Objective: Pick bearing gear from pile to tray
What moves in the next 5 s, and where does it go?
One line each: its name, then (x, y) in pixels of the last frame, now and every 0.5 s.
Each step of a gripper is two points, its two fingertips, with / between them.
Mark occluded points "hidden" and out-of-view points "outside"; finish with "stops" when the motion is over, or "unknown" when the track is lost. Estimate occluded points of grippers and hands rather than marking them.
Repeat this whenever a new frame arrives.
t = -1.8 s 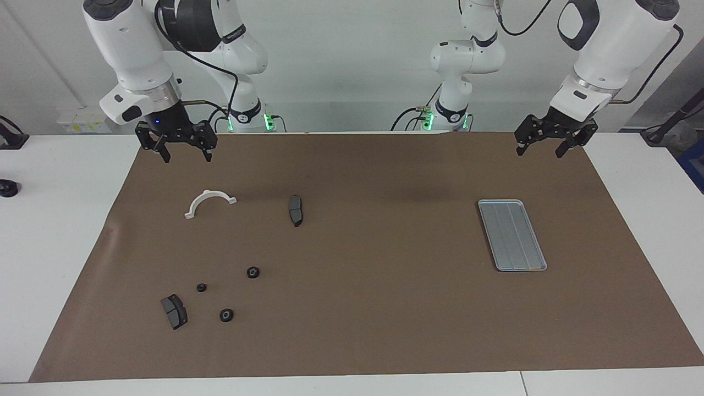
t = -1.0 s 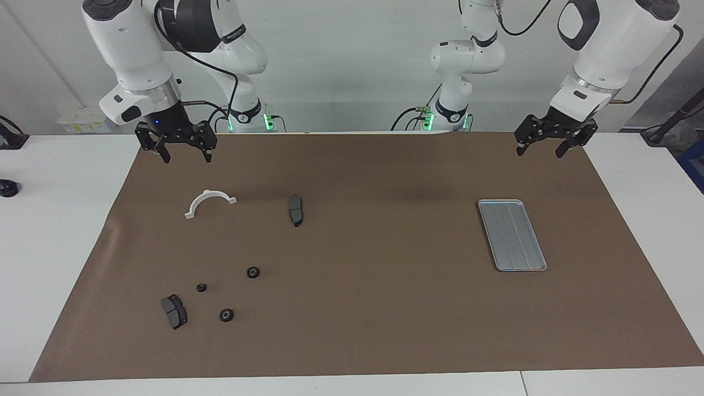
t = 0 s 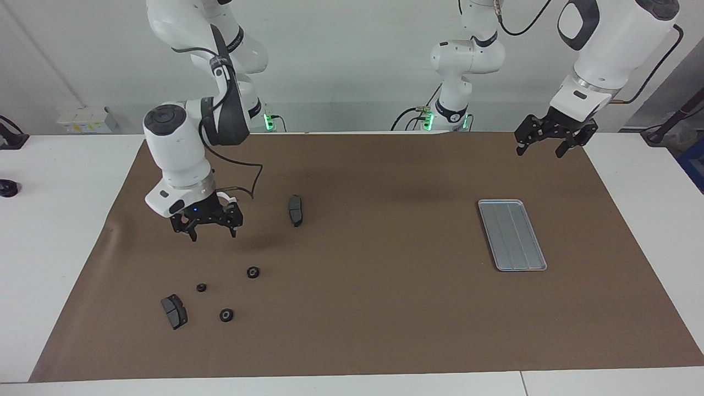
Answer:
black bearing gear: (253, 272) (253, 272) (253, 272) (253, 272) (253, 272) (253, 272) (258, 271) (308, 262) (369, 242) (400, 231) (409, 233)
robot's left gripper: (522, 152)/(558, 154) (522, 152)/(558, 154) (522, 152)/(558, 154) (522, 152)/(558, 154) (522, 152)/(558, 154) (522, 152)/(558, 154) (522, 152)/(558, 154) (522, 152)/(558, 154) (522, 152)/(558, 154) (523, 153)/(559, 154) (522, 174)/(556, 173)
robot's right gripper: (197, 241)/(233, 237) (218, 270)/(252, 264) (232, 286)/(265, 282) (234, 279)/(266, 275) (242, 278)/(265, 275) (248, 278)/(260, 277) (249, 278)/(261, 277) (300, 272)/(312, 268) (364, 250)/(375, 245) (401, 238)/(410, 233) (405, 235)/(423, 225)

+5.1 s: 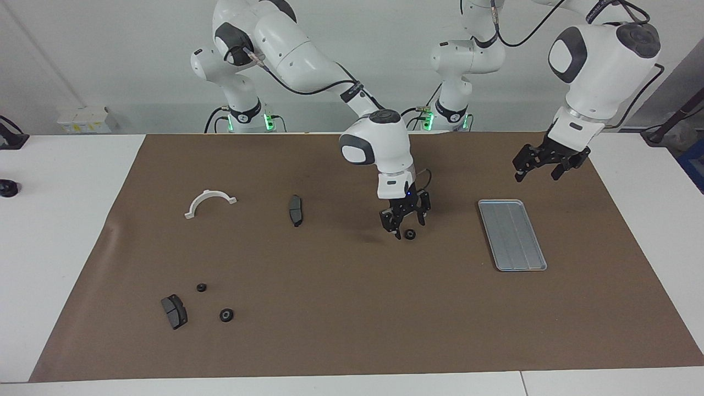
black bearing gear: (409, 234) (409, 234) (409, 234) (409, 234) (409, 234) (416, 233) (460, 225) (521, 211) (501, 211) (499, 218) (498, 220)
black bearing gear: (227, 315) (227, 315) (227, 315) (227, 315) (227, 315) (226, 315) (223, 316) (221, 316) (287, 307) (360, 276) (409, 242)
robot's left gripper: (521, 180)/(554, 178) (479, 216)/(504, 204) (426, 229)/(448, 213) (408, 244)/(427, 228) (405, 241)/(418, 231) (409, 240)/(416, 234) (473, 225)/(482, 220) (519, 215)/(528, 211) (499, 215)/(507, 211) (498, 219)/(507, 215) (500, 218)/(524, 209)
robot's right gripper: (398, 239)/(420, 227) (335, 279)/(366, 271) (214, 315)/(248, 314) (204, 317)/(229, 317) (217, 314)/(241, 314) (218, 314)/(240, 314) (210, 317)/(228, 317) (213, 318)/(226, 318) (271, 314)/(284, 311) (358, 284)/(369, 278) (408, 248)/(417, 241)

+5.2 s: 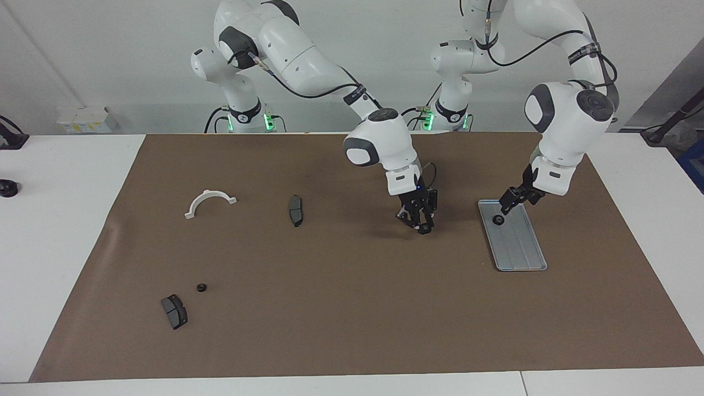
black bearing gear: (425, 229) (427, 233) (427, 233) (427, 233) (427, 233) (427, 233) (425, 234) (453, 231) (514, 215) stops
robot's left gripper: (506, 213)/(531, 203) (509, 208)/(536, 198) (472, 220)/(497, 209) (419, 244)/(442, 231) (418, 246)/(439, 233) (420, 243)/(438, 231) (424, 240)/(433, 235) (455, 237)/(463, 231) (516, 219)/(525, 215) (509, 215)/(517, 212) (506, 216)/(524, 209)
robot's right gripper: (422, 235)/(430, 228) (419, 235)/(431, 227) (377, 264)/(392, 256) (268, 298)/(286, 296) (204, 297)/(224, 299) (176, 295)/(195, 298) (190, 289)/(207, 292) (196, 282)/(210, 284) (195, 283)/(207, 284) (190, 286)/(204, 288) (189, 290)/(204, 292)

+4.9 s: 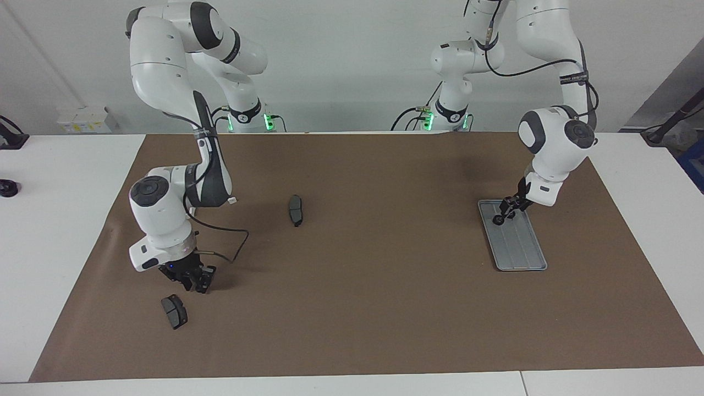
small black bearing gear: (201, 288) (202, 289) (202, 289) (287, 268) (374, 246) (416, 227) (418, 235) stops
robot's left gripper: (506, 216)/(521, 210) (516, 211)/(541, 203) (515, 200)/(543, 192) (500, 187)/(532, 183) (495, 186)/(528, 182) (492, 188)/(525, 184) (489, 191)/(521, 187) (471, 216)/(498, 208) (424, 243)/(448, 230) (411, 244)/(427, 235) (413, 241)/(425, 233)
robot's right gripper: (189, 288)/(204, 291) (192, 291)/(205, 293) (196, 291)/(204, 293) (262, 287)/(271, 286) (374, 252)/(381, 248) (417, 231)/(423, 227) (416, 237)/(428, 228) (379, 258)/(396, 251) (273, 266)/(293, 263) (208, 216)/(229, 212) (157, 162)/(184, 157)

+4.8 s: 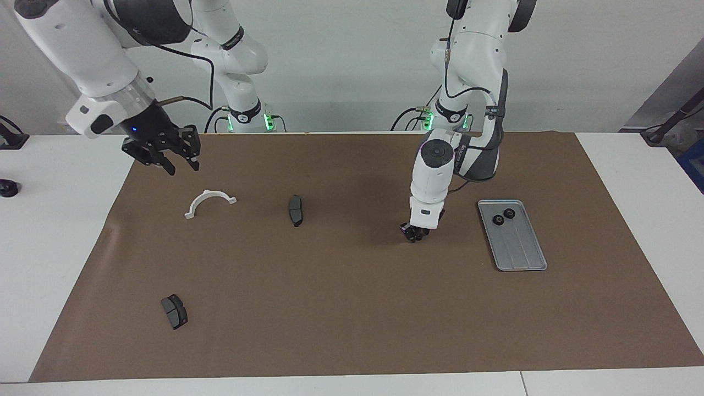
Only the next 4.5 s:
small black bearing gear: (418, 236) (417, 236) (432, 233) (479, 228) (516, 229) (509, 238) stops
robot's left gripper: (413, 241)/(425, 234) (414, 240)/(424, 234) (420, 239)/(426, 235) (490, 225)/(497, 222) (515, 231)/(522, 229) (507, 238)/(517, 236) (503, 222)/(534, 220) (491, 197)/(525, 197) (510, 160)/(545, 160) (509, 156)/(545, 156)
robot's right gripper: (173, 172)/(196, 167) (146, 165)/(185, 156) (142, 168)/(181, 160) (137, 166)/(178, 161) (154, 169)/(193, 163) (153, 168)/(192, 164) (161, 171)/(201, 166) (161, 171)/(201, 169) (169, 173)/(207, 170) (167, 175)/(205, 173)

